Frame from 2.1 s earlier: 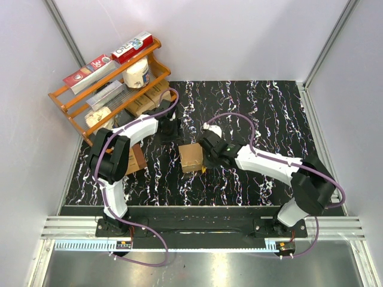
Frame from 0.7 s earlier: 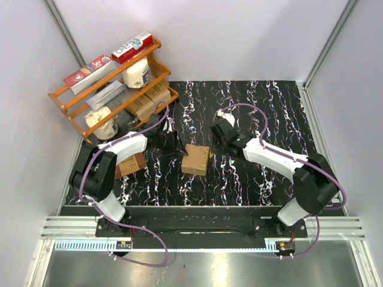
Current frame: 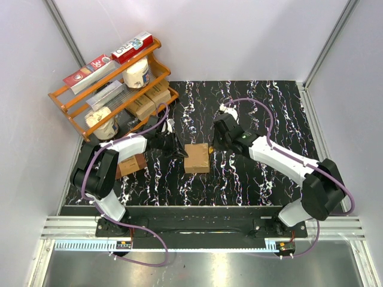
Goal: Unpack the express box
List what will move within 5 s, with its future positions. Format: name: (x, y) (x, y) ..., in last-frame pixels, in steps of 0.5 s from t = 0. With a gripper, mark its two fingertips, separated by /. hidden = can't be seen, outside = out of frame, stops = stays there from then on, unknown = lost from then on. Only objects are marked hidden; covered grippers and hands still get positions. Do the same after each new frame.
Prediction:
small brown cardboard box: (197, 158) (196, 157) (195, 156) (192, 161) (193, 161) (194, 158) (195, 155) (196, 151) (198, 146) stops
yellow utility knife: (215, 145) (214, 143) (208, 139) (197, 145) (199, 143) (202, 149) (204, 155) (208, 158) (214, 151) hidden hidden
robot's left gripper: (185, 157)/(188, 156) (184, 158)/(186, 157) (181, 161)/(183, 160) (177, 164)/(180, 162) (173, 145)/(177, 144) (178, 128)/(185, 126) (184, 136)/(194, 132) (186, 141)/(195, 138) (185, 151)/(194, 148) (180, 129)/(194, 126) (185, 137)/(195, 135)
robot's right gripper: (213, 144)/(214, 145) (211, 141)/(213, 141) (205, 139)/(206, 139) (194, 144)/(195, 144) (195, 141)/(197, 141) (197, 166)/(199, 165) (199, 163)/(201, 162) (207, 156)/(208, 156) (212, 148)/(214, 148) stops

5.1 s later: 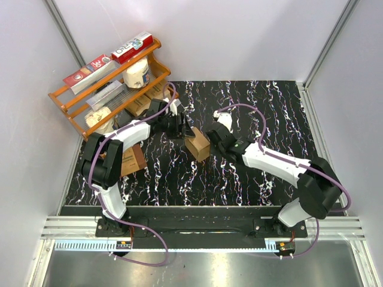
robot's left gripper: (185, 137)/(195, 136) (180, 149)/(189, 147) stops
robot's right gripper: (213, 147)/(214, 147) (211, 141)/(212, 141) (208, 138)/(209, 138) (208, 138)/(209, 138) (208, 138)/(210, 138) (210, 124)/(211, 124) (209, 125)/(211, 125) (208, 128)/(210, 128) stops

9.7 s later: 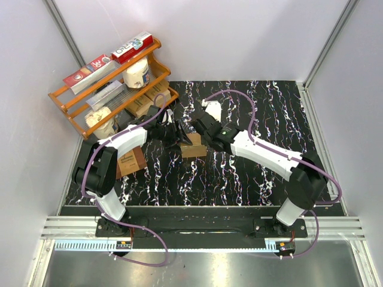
robot's left gripper: (182, 150)/(191, 145) (182, 150)/(191, 145) (182, 150)/(191, 145) (182, 150)/(191, 145) (179, 148)/(191, 143) (178, 132)/(192, 130) (184, 133)/(196, 131) (187, 145)/(197, 142) (186, 141)/(197, 138) (186, 138)/(194, 136) (188, 139)/(194, 138)
robot's right gripper: (207, 137)/(209, 137) (206, 133)/(208, 133) (206, 131)/(208, 131) (210, 138)/(212, 138) (207, 132)/(209, 132) (197, 155)/(199, 154) (206, 145)/(208, 145) (210, 135)/(211, 135) (209, 135)/(210, 135) (203, 138)/(204, 137) (198, 142)/(199, 140)

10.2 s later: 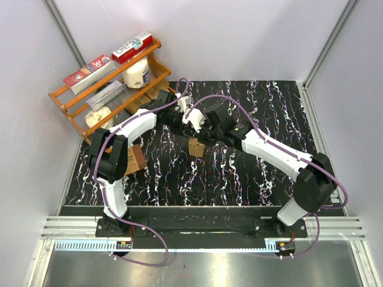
yellow utility knife: (205, 139) (206, 139) (210, 139) (210, 138) (207, 136) (209, 131) (221, 113) (239, 134) (245, 147) (246, 154) (246, 156)
robot's left gripper: (190, 136)/(193, 137) (190, 136)/(194, 137) (192, 137)/(195, 137) (193, 135)/(196, 135) (192, 133)/(195, 134) (192, 133)/(195, 133) (189, 132)/(196, 133) (186, 126)/(200, 127) (180, 127)/(197, 126) (181, 130)/(199, 131) (187, 129)/(205, 132)
robot's right gripper: (200, 140)/(201, 138) (201, 140)/(202, 138) (206, 140)/(207, 138) (205, 138)/(206, 136) (202, 138)/(202, 137) (203, 135)/(204, 134) (216, 108)/(218, 107) (235, 135)/(237, 135) (242, 144)/(246, 147) (252, 144)/(263, 153) (252, 140)/(268, 151)

